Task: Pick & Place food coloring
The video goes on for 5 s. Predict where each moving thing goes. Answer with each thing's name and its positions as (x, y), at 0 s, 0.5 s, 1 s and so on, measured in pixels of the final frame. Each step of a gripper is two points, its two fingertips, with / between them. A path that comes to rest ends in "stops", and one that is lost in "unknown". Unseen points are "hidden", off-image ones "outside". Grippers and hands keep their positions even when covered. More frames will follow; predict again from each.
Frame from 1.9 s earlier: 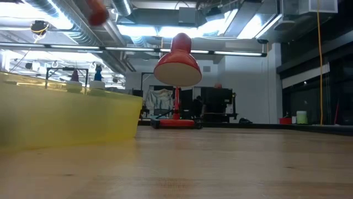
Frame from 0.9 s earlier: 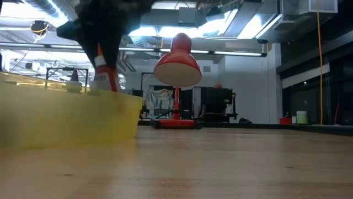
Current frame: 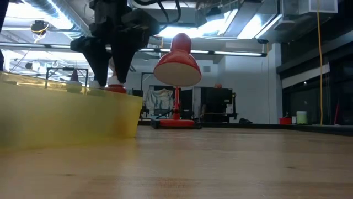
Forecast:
robot's left gripper: (105, 85)/(122, 81) (123, 48)/(139, 34) outside outside outside outside outside outside outside outside outside

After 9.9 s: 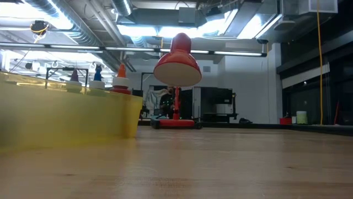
yellow-capped food coloring bottle: hidden hidden hidden hidden hidden hidden hidden (68, 11) (67, 56) (60, 93) (62, 102)
robot's left gripper: outside outside outside outside outside outside outside outside (65, 46)/(70, 44) (55, 86)/(61, 86) (59, 90)/(69, 89)

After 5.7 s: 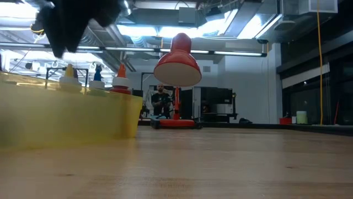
orange-capped food coloring bottle: (120, 102) (120, 102) (120, 102) (120, 102) (120, 102) (122, 102) (127, 103) (131, 103) (134, 104) (138, 104) (138, 104)
yellow-capped food coloring bottle: (68, 104) (68, 104) (68, 104) (68, 104) (68, 104) (71, 104) (78, 105) (82, 105) (84, 106) stops
translucent yellow plastic bin: (65, 112) (65, 112) (65, 112) (65, 112) (65, 112) (66, 112) (70, 112) (72, 112) (74, 112) stops
robot's left gripper: (59, 59)/(72, 54) outside outside outside outside outside outside outside outside outside outside

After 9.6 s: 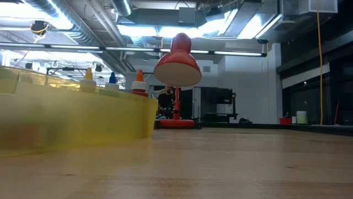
pink-capped food coloring bottle: hidden hidden (73, 1) (88, 24) (100, 58) (105, 88) (108, 106) stops
robot's left gripper: outside outside outside (101, 11)/(109, 4) (105, 61)/(114, 58) (112, 90)/(121, 90) (117, 80)/(133, 79) (117, 26)/(135, 13) outside outside outside

